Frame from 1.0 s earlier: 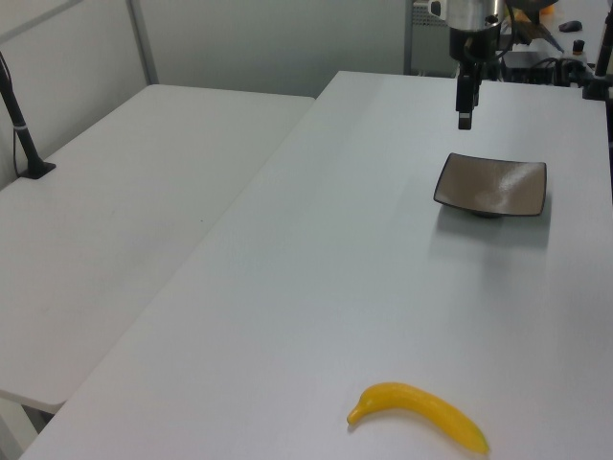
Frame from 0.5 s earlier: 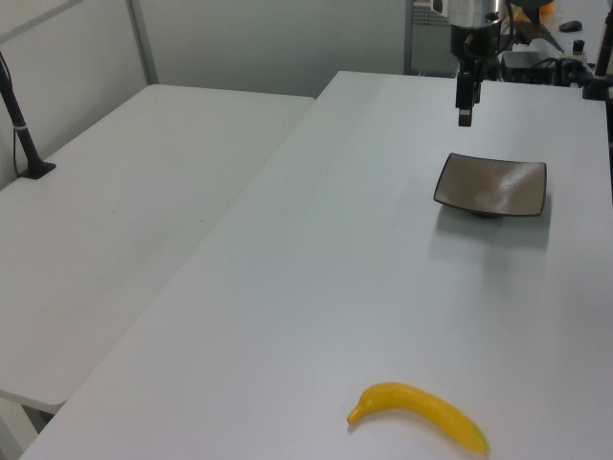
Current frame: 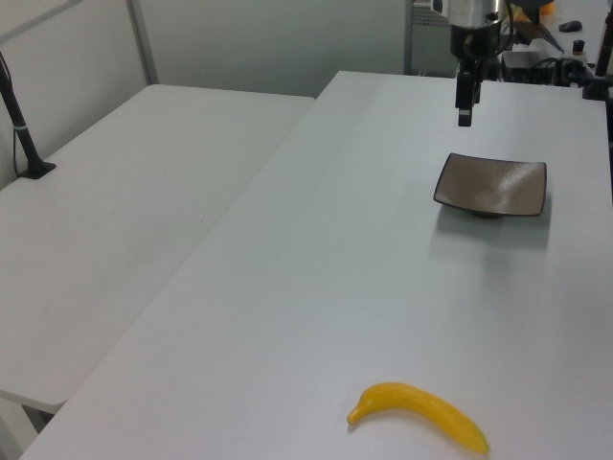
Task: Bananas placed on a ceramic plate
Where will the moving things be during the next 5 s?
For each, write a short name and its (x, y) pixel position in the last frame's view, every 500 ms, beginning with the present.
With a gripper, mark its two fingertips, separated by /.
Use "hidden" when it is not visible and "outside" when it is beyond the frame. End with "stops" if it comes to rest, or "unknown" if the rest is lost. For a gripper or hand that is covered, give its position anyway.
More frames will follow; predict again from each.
yellow banana: (420, 410) (420, 410) (420, 410) (420, 410) (420, 410) (420, 410) (422, 408) (417, 399) (405, 360) (420, 277) (452, 194)
gripper: (473, 104)/(465, 126) (466, 120)/(456, 140) (453, 155)/(439, 178) (435, 204)/(420, 230) (421, 276)/(405, 305) (425, 351)/(413, 387) (426, 379)/(417, 415) (417, 391)/(414, 404) (390, 361)/(388, 374) (408, 270)/(408, 282) (440, 187)/(444, 196)

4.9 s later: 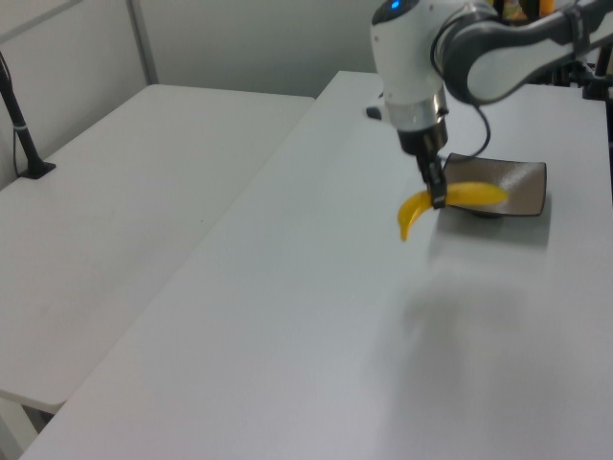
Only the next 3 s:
yellow banana: (448, 201) (474, 154) (490, 143) (488, 180) (494, 190) (487, 182) (494, 190)
gripper: (434, 201)/(437, 211) (464, 152)/(468, 159) (482, 142)/(485, 149) (478, 153)/(482, 165) (468, 134)/(470, 156) (437, 132)/(425, 151) (447, 116)/(434, 137)

